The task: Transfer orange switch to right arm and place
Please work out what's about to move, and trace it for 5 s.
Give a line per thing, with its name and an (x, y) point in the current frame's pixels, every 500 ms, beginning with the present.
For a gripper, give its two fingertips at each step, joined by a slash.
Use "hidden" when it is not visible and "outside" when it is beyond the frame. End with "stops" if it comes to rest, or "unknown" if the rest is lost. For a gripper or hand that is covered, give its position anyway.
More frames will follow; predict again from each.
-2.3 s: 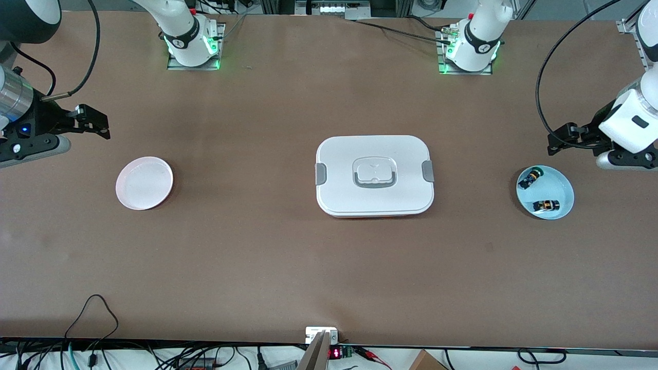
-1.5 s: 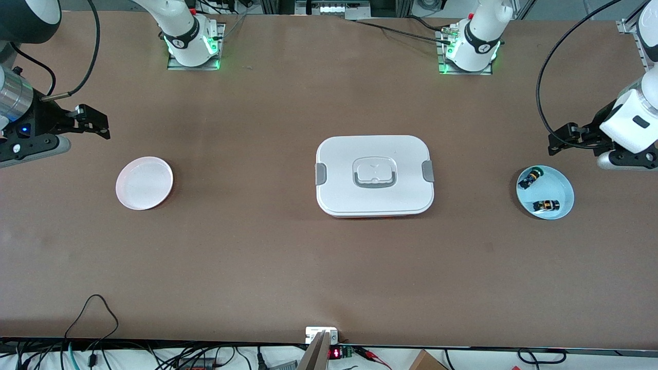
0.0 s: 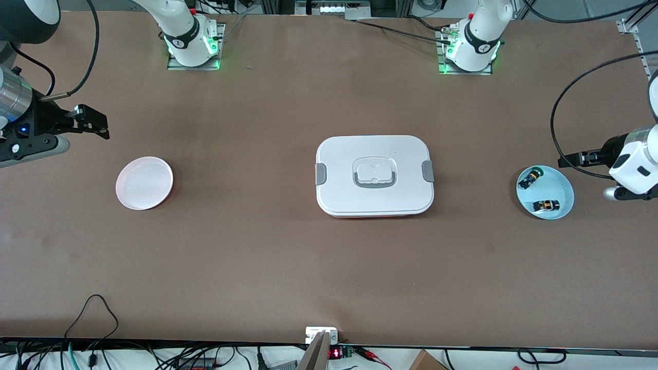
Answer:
orange and black switch: (546, 206) (546, 206) (546, 206) (546, 206) (546, 206) (546, 206) (548, 205) (553, 196) (520, 180) (458, 171) (400, 170)
robot's left gripper: (560, 163)/(595, 160) (546, 184)/(577, 182) (545, 198)/(574, 196) (541, 208)/(569, 207) (539, 208)/(566, 206) (536, 205)/(560, 204) (538, 206)/(558, 205) (552, 190)/(573, 193) (514, 176)/(533, 186) (452, 158)/(460, 175) (398, 149)/(396, 177)

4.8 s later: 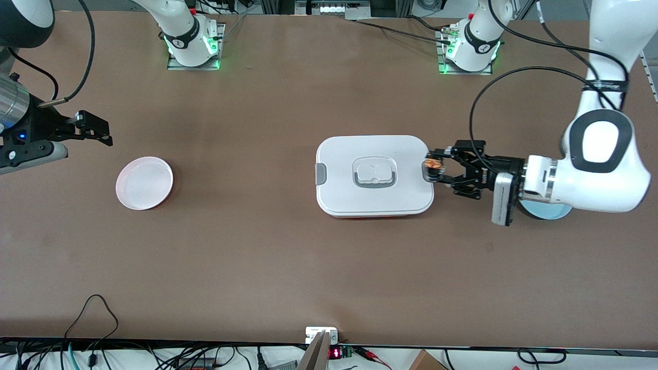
orange and black switch: (434, 170) (366, 170) (315, 167) stops
robot's left gripper: (432, 153)/(433, 176) (367, 153)/(365, 183) (314, 152)/(315, 182) (316, 155)/(318, 185) (316, 155)/(317, 184) (316, 155)/(317, 184) (316, 155)/(317, 184) (316, 155)/(317, 184) (315, 154)/(317, 184) (315, 154)/(316, 184) (314, 146)/(315, 185)
robot's right gripper: (68, 153)/(109, 143) (78, 151)/(115, 140) (164, 148)/(185, 132) (223, 158)/(228, 149) (288, 169)/(287, 168) (312, 160)/(310, 159) (318, 157)/(316, 157) (321, 159)/(318, 160) stops

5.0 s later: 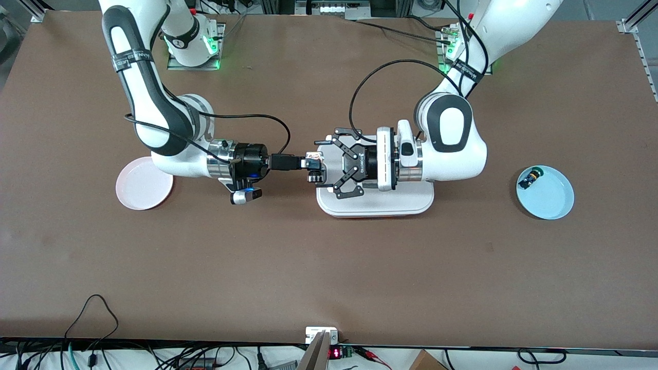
orange and black switch: (315, 168) (313, 168) (308, 170) (287, 168) (237, 162) (175, 155) (137, 175) (146, 177) stops
robot's left gripper: (314, 146)/(315, 185) (313, 144)/(315, 184) (320, 141)/(321, 181) (360, 126)/(361, 164) (433, 131)/(447, 161) (488, 141)/(521, 162) (548, 145)/(591, 149) (552, 141)/(594, 141) stops
robot's right gripper: (322, 163)/(321, 163) (322, 163)/(320, 164) (322, 162)/(320, 162) (299, 166)/(297, 166) (243, 156)/(242, 153) (178, 153)/(182, 150) (129, 179)/(140, 175) (142, 179)/(152, 176) stops

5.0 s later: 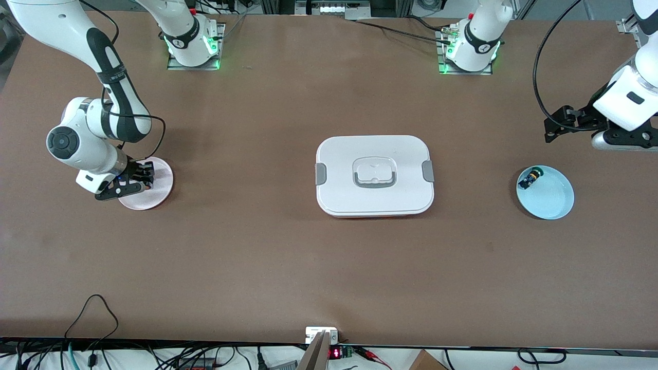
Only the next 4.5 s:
robot's right gripper: (138, 179)/(150, 177) (114, 183)/(139, 177) (86, 180)/(121, 171) (62, 144)/(102, 136) (66, 137)/(106, 131) stops

